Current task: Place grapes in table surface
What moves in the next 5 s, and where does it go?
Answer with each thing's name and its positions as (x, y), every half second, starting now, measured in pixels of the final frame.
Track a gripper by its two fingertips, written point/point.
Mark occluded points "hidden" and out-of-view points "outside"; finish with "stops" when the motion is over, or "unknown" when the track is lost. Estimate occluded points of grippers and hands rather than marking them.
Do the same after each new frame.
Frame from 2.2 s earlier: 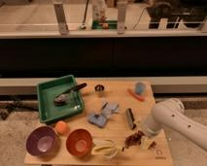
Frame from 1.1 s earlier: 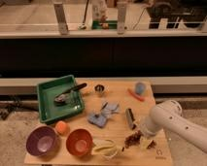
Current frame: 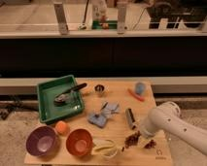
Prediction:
bunch of red grapes: (140, 140) (140, 141) (140, 141) (140, 141) (140, 141) (140, 137) (142, 132) (146, 128) (149, 124) (150, 121) (148, 124)
robot's right gripper: (139, 143)/(134, 124) (137, 140)/(134, 127) (136, 135)/(135, 131) (136, 135)/(135, 131) (136, 133)/(136, 131) (141, 129)/(141, 127) (147, 126)/(147, 124) (152, 122)/(152, 120) (157, 116)/(157, 114) (160, 114)/(159, 112) (154, 116)/(153, 115)

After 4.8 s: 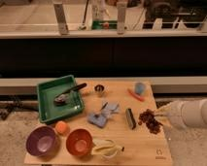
bunch of red grapes: (150, 121) (146, 130) (142, 139) (140, 138) (137, 136) (136, 135) stops
robot's right gripper: (157, 115)/(157, 113) (150, 122)/(150, 120) (146, 135)/(143, 130) (148, 148)/(138, 130) (150, 151)/(136, 129) (155, 147)/(143, 123) (155, 145)/(144, 121) stops

